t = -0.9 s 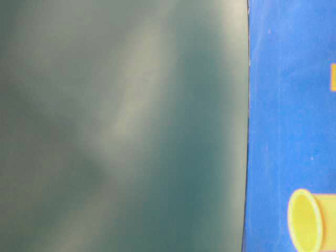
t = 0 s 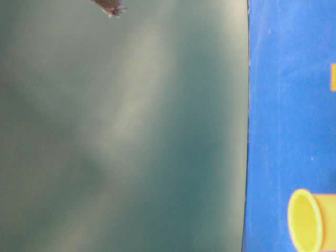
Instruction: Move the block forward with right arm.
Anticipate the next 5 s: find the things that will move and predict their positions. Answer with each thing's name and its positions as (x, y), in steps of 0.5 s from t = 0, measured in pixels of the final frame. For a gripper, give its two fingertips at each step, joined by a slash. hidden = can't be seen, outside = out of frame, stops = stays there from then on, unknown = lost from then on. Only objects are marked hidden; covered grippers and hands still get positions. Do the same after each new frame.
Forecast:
orange block: (334, 77) (334, 77) (334, 77) (334, 77) (334, 77) (334, 77) hidden (278, 72) (258, 45) (227, 24) (151, 25)
black robot gripper: (124, 9)/(113, 15) (165, 37)/(151, 40) (234, 54)/(226, 54) (308, 66)/(304, 61) (335, 86)/(334, 78) outside outside (288, 76)/(277, 72) (267, 46)/(252, 52) (236, 19)/(218, 37) (155, 13)/(141, 36)

